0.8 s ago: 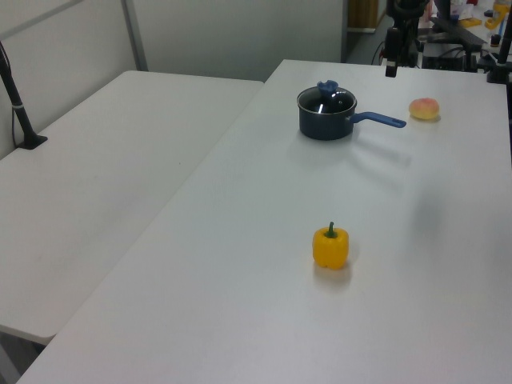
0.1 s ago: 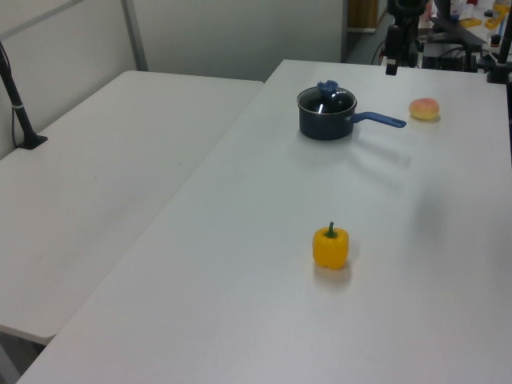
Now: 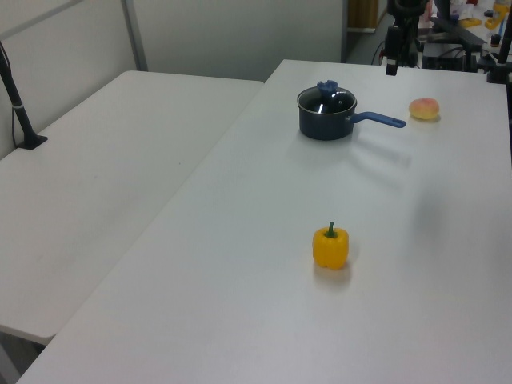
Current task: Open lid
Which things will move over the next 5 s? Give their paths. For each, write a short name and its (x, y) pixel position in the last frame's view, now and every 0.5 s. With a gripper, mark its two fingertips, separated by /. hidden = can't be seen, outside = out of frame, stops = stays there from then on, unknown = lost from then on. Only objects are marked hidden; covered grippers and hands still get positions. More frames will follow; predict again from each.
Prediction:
glass pot lid with blue knob: (326, 98) (326, 98) (326, 98) (326, 98) (326, 98) (326, 98) (327, 98) (328, 97) (328, 85) (333, 70) (350, 69)
gripper: (401, 62)/(390, 75) (401, 57)/(389, 71) (388, 45)/(362, 53) (366, 64)/(338, 68) (349, 78)/(322, 80) (341, 87)/(314, 88) (336, 91)/(313, 91) (332, 92)/(316, 92) (330, 83)/(314, 83) (337, 58)/(320, 58) (348, 59)/(331, 61)

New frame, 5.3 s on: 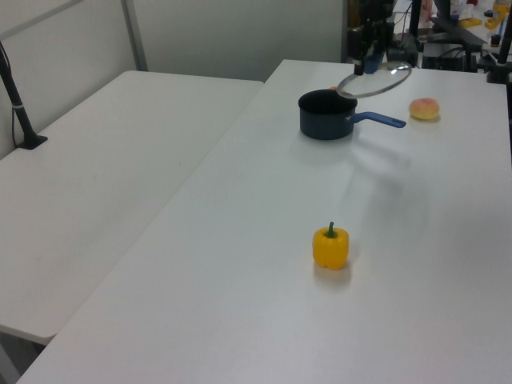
glass pot lid with blue knob: (374, 78) (408, 120) (403, 155) (392, 173) (385, 186) stops
gripper: (370, 69)/(355, 74) (401, 112)/(397, 119) (396, 149)/(394, 157) (386, 166)/(383, 176) (383, 178)/(381, 188) (383, 185)/(382, 194) (385, 171)/(381, 189) (394, 132)/(386, 149) (414, 61)/(398, 76) (428, 49)/(413, 63) (404, 55)/(390, 67)

